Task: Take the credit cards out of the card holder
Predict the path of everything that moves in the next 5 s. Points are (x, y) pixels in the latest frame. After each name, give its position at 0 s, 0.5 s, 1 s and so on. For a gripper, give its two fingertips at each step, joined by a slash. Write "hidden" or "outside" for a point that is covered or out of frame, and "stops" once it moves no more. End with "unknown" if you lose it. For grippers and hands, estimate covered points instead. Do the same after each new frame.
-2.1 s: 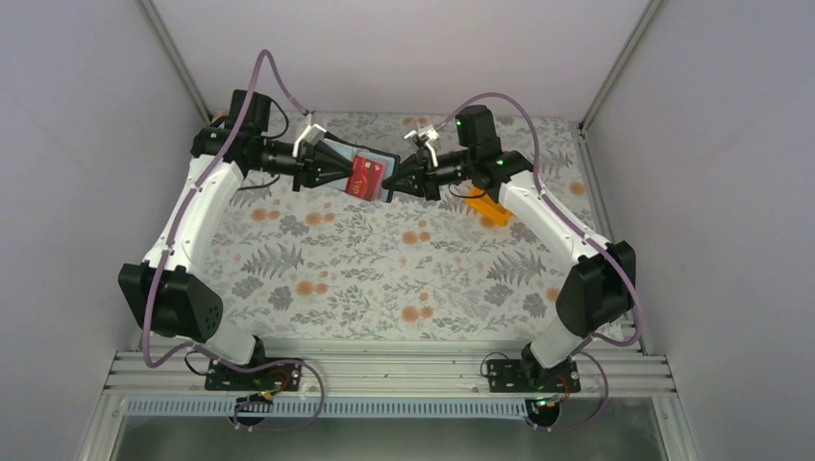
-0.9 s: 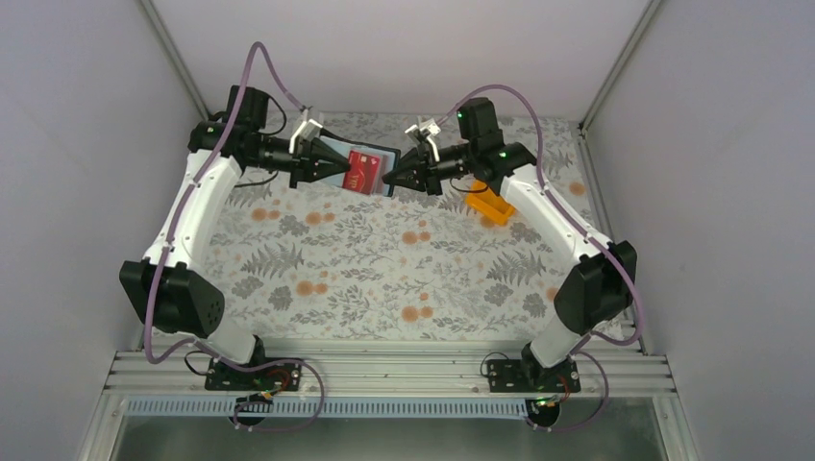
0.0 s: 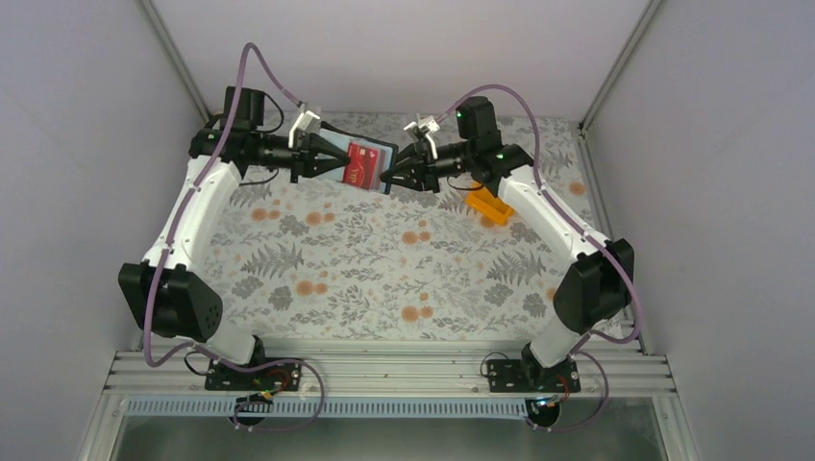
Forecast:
black card holder: (358, 159) (357, 156) (358, 159) (359, 160) (359, 160) (361, 162) (361, 162) (359, 162) (369, 171) (360, 219) (364, 223)
red credit card: (362, 166) (363, 163) (364, 166) (362, 166) (358, 165) (364, 165) (364, 167) (362, 167) (325, 148) (321, 141) (322, 131)
second red credit card: hidden hidden hidden hidden hidden hidden hidden hidden (379, 174) (371, 219) (375, 223)
robot's left gripper: (348, 158)/(348, 159) (351, 156)/(351, 157) (349, 159)/(349, 163) (350, 161)/(350, 163) (347, 158)/(347, 159) (355, 162)/(356, 170) (351, 162)/(352, 167) (349, 164)/(349, 165) (311, 147)/(312, 148) (308, 141)/(309, 142) (309, 131)/(309, 132)
robot's right gripper: (381, 179)/(380, 173) (376, 176)/(376, 170) (376, 177)/(376, 174) (377, 179)/(377, 176) (379, 178)/(379, 175) (381, 177)/(381, 175) (381, 178)/(381, 176) (381, 179)/(381, 176) (388, 183)/(389, 181) (374, 227)/(378, 227) (392, 167)/(416, 157)

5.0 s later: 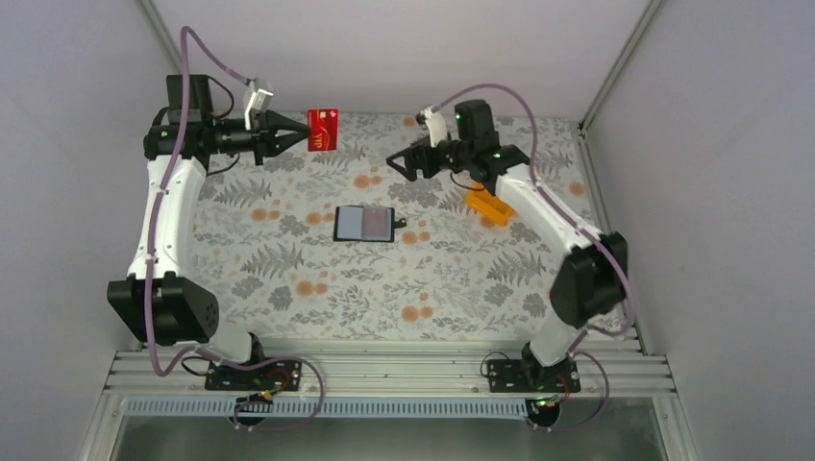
red credit card: (322, 130) (332, 135) (335, 144) (340, 166) (342, 172) (337, 141) (324, 113) (323, 111) (325, 110) (331, 112) hidden
robot's left gripper: (309, 130)/(310, 131) (318, 137)/(318, 138) (320, 142)/(320, 144) (312, 138)/(319, 166) (333, 167)/(334, 176) (320, 137)/(320, 137) (314, 117)/(315, 116) (315, 116)/(316, 115) (316, 116)/(317, 115) (323, 119)/(323, 115) (294, 113)/(309, 101)
robot's right gripper: (387, 162)/(410, 148) (343, 146)/(347, 125) (342, 153)/(342, 152) (353, 177)/(353, 176) (353, 184)/(353, 183) (369, 152)/(388, 123) (339, 114)/(357, 80) (326, 135)/(332, 104) (330, 130)/(332, 115) (336, 117)/(336, 116) (444, 122)/(445, 120)

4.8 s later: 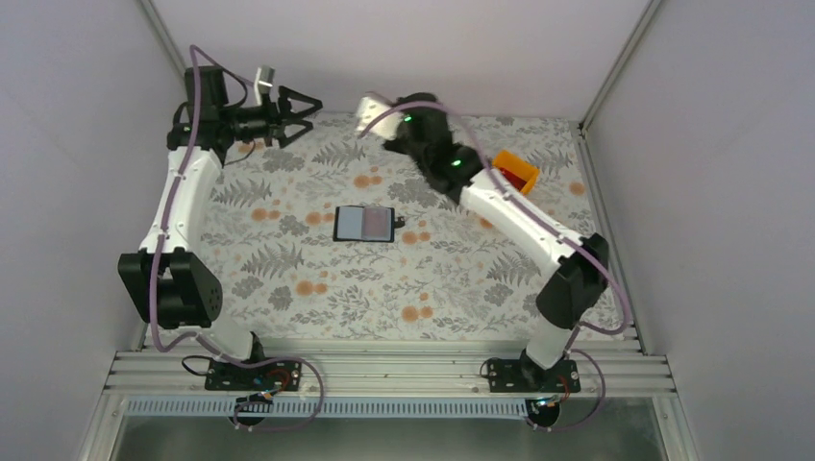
robot's left gripper: (311, 124)/(320, 104) (294, 150)/(315, 148) (294, 161)/(316, 161) (295, 159)/(316, 160) (292, 158)/(312, 157) stops
robot's right gripper: (392, 105)/(392, 104) (497, 173)/(498, 172) (515, 171)/(516, 170) (513, 168)/(513, 167) (513, 173)/(514, 172) (515, 171)/(516, 170) (511, 175)/(520, 158) (506, 172)/(520, 147) (497, 140)/(505, 134) (494, 179)/(495, 179) (499, 189)/(499, 189)

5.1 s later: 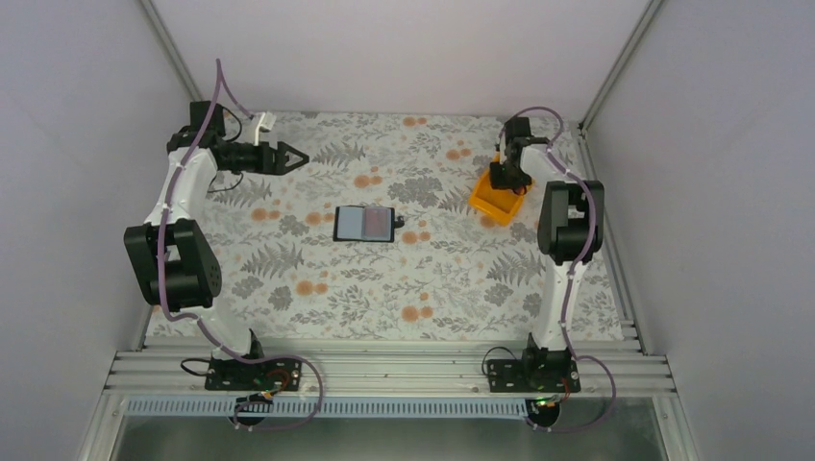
robot's left gripper: (288, 158)/(308, 159) (288, 180)/(312, 181) (313, 212)/(335, 212) (319, 223)/(340, 222) (326, 228)/(341, 226) (331, 229)/(341, 228) (327, 228)/(338, 226) (307, 219)/(323, 217) (348, 220)/(359, 221) (357, 229)/(367, 228) (363, 230)/(364, 230)
robot's right gripper: (503, 185)/(504, 185) (491, 165)/(500, 164) (373, 194)/(388, 190) (374, 222)/(387, 221) (374, 226)/(382, 225) (350, 228)/(359, 227) (335, 220)/(344, 219) (366, 201)/(380, 199) (385, 219)/(395, 219) (379, 223)/(386, 224) (367, 223)/(373, 225)

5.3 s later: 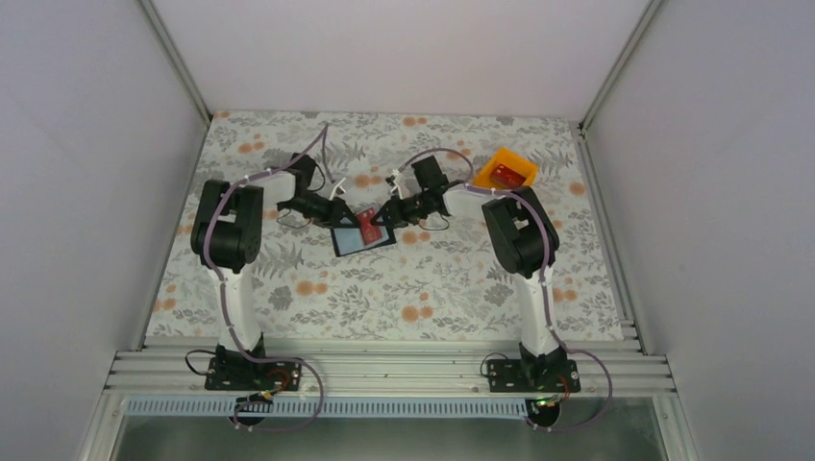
black card holder: (363, 233) (358, 200) (368, 170) (356, 166) (357, 162) (358, 161) (359, 158) (361, 144) (364, 147) (364, 167) (364, 191)
second red credit card: (369, 227) (368, 195) (369, 169) (369, 164) (369, 162) (370, 161) (372, 158) (376, 145) (382, 150) (381, 169) (378, 191)
robot's left gripper: (358, 225)/(359, 225) (352, 185)/(357, 189) (352, 166)/(355, 169) (331, 137)/(336, 141) (355, 142)/(360, 149) (354, 156)/(360, 161) (360, 155)/(364, 159) (364, 141)/(367, 145) (367, 140)/(368, 140) (363, 178)/(364, 179) (358, 205)/(358, 205)
robot's right gripper: (373, 222)/(374, 222) (372, 193)/(372, 193) (373, 167)/(373, 167) (375, 161)/(375, 161) (375, 158)/(376, 158) (375, 157)/(376, 157) (376, 156)/(377, 156) (378, 145)/(379, 145) (381, 143)/(382, 142) (373, 175)/(373, 174) (373, 206)/(374, 207)

